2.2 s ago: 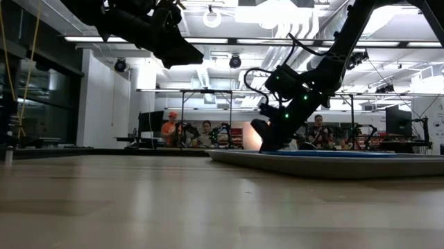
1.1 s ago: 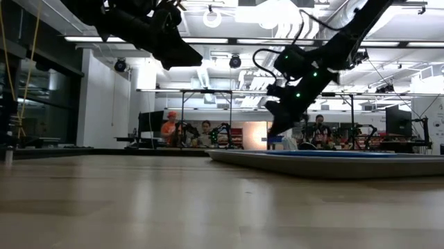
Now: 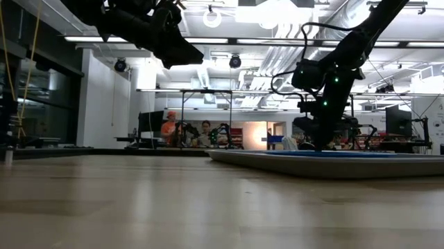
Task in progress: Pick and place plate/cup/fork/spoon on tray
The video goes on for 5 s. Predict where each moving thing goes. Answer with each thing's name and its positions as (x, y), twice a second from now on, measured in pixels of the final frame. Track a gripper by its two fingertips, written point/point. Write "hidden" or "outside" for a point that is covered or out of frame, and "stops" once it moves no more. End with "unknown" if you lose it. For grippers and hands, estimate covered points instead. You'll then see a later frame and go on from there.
robot's right gripper: (318, 152)/(318, 152) (313, 151)/(313, 151) (303, 145)/(303, 145) (315, 148)/(315, 148) (314, 149)/(314, 149) (313, 148)/(313, 148) (312, 149)/(312, 149) (310, 147)/(310, 147) (312, 148)/(312, 148) (311, 148)/(311, 148) (313, 154)/(313, 154)

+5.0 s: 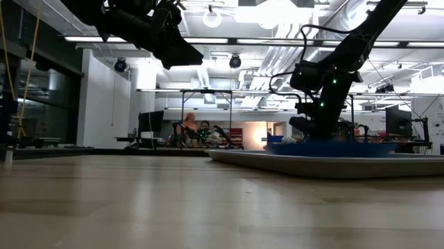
robot's left gripper: (202, 63)/(202, 59) (202, 63)/(202, 59) (202, 64)/(202, 60) (200, 66)/(199, 61) (201, 60)/(202, 55) (190, 31)/(187, 23) outside outside outside outside outside
robot's right gripper: (313, 154)/(313, 154) (309, 152)/(309, 152) (325, 155)/(325, 155) (292, 96)/(292, 96) (296, 69)/(296, 69) (296, 69)/(296, 69) (297, 75)/(297, 75) (298, 78)/(298, 78) (300, 81)/(300, 81) (301, 83)/(301, 83) (302, 85)/(302, 85)

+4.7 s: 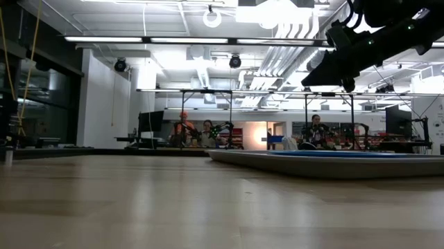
blue plate: (336, 156) (336, 156) (336, 156) (336, 156) (336, 156) (336, 156) (336, 156) (336, 156) (336, 156) (330, 156) (325, 156)
red faceted translucent cup: hidden hidden hidden (55, 26) (114, 42) (211, 67) (239, 24) (226, 2) (223, 8) stops
robot's left gripper: outside outside outside outside (165, 18)/(164, 18) (232, 61)/(232, 61) (230, 24)/(230, 24) (213, 2)/(213, 2) (209, 7)/(209, 7) stops
robot's right gripper: (302, 84)/(302, 84) (302, 85)/(302, 85) (303, 86)/(303, 86) (304, 87)/(304, 87) (297, 71)/(297, 71) (304, 75)/(304, 75) (363, 120)/(363, 120) (402, 145)/(402, 145) (402, 155)/(402, 155) (389, 155)/(389, 155) (392, 143)/(392, 143)

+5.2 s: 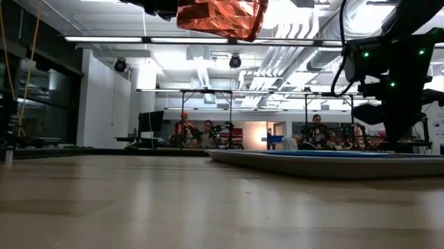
white tray: (337, 164) (335, 164) (321, 164) (290, 164) (259, 163) (217, 163) stops
blue plate: (324, 156) (321, 156) (307, 156) (278, 156) (248, 155) (223, 155) stops
red faceted translucent cup: (221, 10) (220, 10) (219, 11) (219, 12) (219, 12) (215, 26) (277, 84) (286, 111) (281, 117) (284, 119) (287, 121)
robot's left gripper: (209, 9)/(209, 8) (208, 12)/(208, 12) (207, 6)/(207, 6) (207, 6)/(207, 6) (207, 9)/(207, 9) (206, 23)/(206, 23) (268, 70)/(268, 70) (275, 96)/(275, 96) (273, 98)/(272, 99) (278, 94)/(276, 98) (287, 84)/(286, 89)
robot's right gripper: (393, 141)/(393, 141) (401, 154)/(401, 154) (382, 162)/(382, 162) (341, 158)/(341, 158) (339, 158)/(339, 158) (318, 136)/(318, 136) (320, 106)/(320, 106) (320, 104)/(320, 104) (317, 104)/(317, 104) stops

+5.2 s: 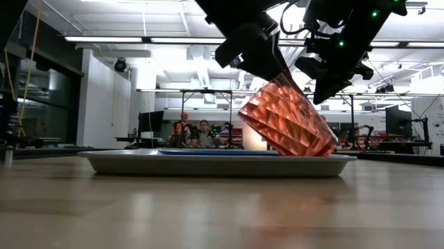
red faceted translucent cup: (289, 122) (298, 122) (305, 123) stops
robot's left gripper: (289, 80)/(288, 86) (301, 68)/(300, 74) (305, 63)/(304, 70) (275, 37)/(274, 43) (186, 7)/(186, 6) (135, 2)/outside outside (115, 3)/(115, 3) (114, 21)/(114, 21) (114, 32)/(114, 32) (115, 38)/(115, 38)
robot's right gripper: (316, 103)/(316, 103) (312, 102)/(312, 102) (312, 102)/(312, 102) (314, 102)/(314, 102) (314, 101)/(314, 101) (312, 101)/(312, 101) (312, 102)/(312, 102) (313, 103)/(313, 103) (314, 104)/(314, 104) (316, 101)/(316, 101) (322, 63)/(322, 63)

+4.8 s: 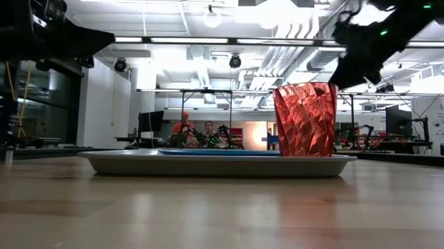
robot's right gripper: (325, 95)/(325, 95) (335, 49)/(335, 49) (351, 38)/(351, 38) (354, 56)/(354, 56) (349, 60)/(349, 60) (356, 70)/(356, 70) (354, 64)/(354, 64) (351, 59)/(351, 59) stops

